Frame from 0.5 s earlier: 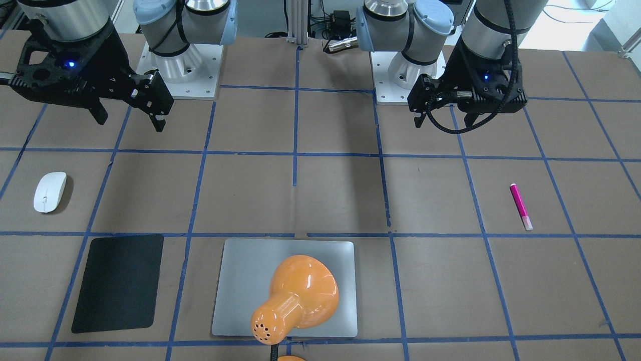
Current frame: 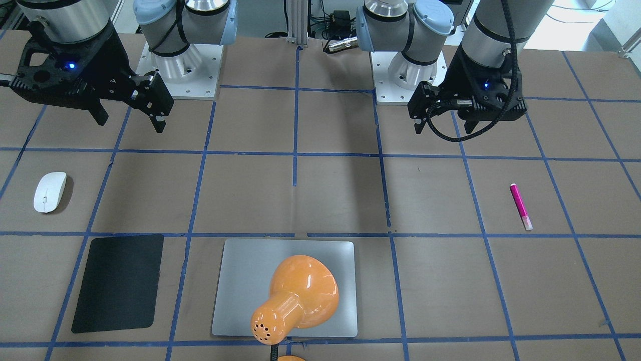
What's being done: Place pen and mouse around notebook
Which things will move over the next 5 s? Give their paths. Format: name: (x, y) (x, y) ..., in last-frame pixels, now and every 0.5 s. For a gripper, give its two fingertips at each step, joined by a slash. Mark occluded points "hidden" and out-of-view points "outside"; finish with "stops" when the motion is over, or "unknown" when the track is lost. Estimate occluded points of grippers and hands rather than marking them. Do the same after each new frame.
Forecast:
white computer mouse: (50, 192) (50, 192) (50, 192) (50, 192) (50, 192) (50, 192) (50, 192) (50, 192) (49, 193) (44, 201) (40, 208)
robot's left gripper: (464, 131)/(419, 131) (464, 129)/(419, 129) (463, 126)/(418, 126) (475, 135)/(431, 137) (518, 148)/(478, 153) (552, 166)/(516, 170) (560, 188)/(528, 192) (543, 199)/(513, 203) (533, 205)/(508, 208) (525, 208)/(514, 209) (526, 208)/(520, 208)
robot's right gripper: (160, 128)/(107, 122) (157, 129)/(104, 123) (72, 135)/(18, 131) (21, 143)/outside (38, 157)/outside (61, 177)/(22, 180) (63, 189)/(27, 191) (70, 192)/(35, 193) (70, 192)/(37, 193) (64, 193)/(41, 194) (56, 203)/(31, 203)

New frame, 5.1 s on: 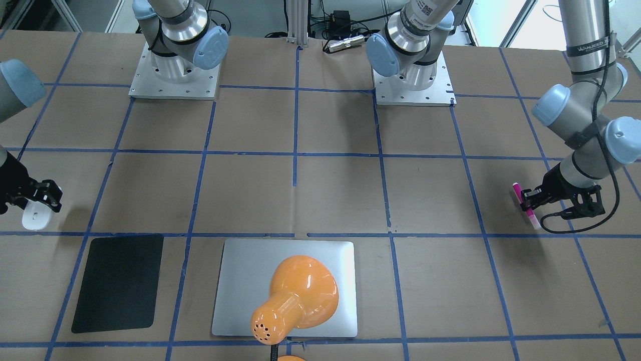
white computer mouse: (39, 210) (67, 235) (94, 260) (113, 278) stops
pink marker pen: (526, 206) (487, 212) (449, 218) (409, 220) (367, 213) (325, 207) (297, 210) (291, 212) stops
robot's left gripper: (528, 208)/(522, 209) (514, 215)/(508, 217) (452, 223)/(447, 226) (394, 218)/(390, 223) (350, 208)/(347, 213) (319, 206)/(317, 211) (298, 210)/(296, 215) (297, 204)/(291, 220) (330, 208)/(310, 233) (381, 204)/(351, 224) (446, 188)/(407, 196)
robot's right gripper: (59, 210)/(33, 210) (95, 256)/(67, 257) (125, 276)/(98, 278) (133, 275)/(104, 276) (131, 271)/(90, 273) (116, 226)/(69, 225) (133, 152)/(84, 146) (164, 129)/(113, 123) (170, 131)/(120, 124) (168, 136)/(118, 129) (168, 138)/(116, 132)

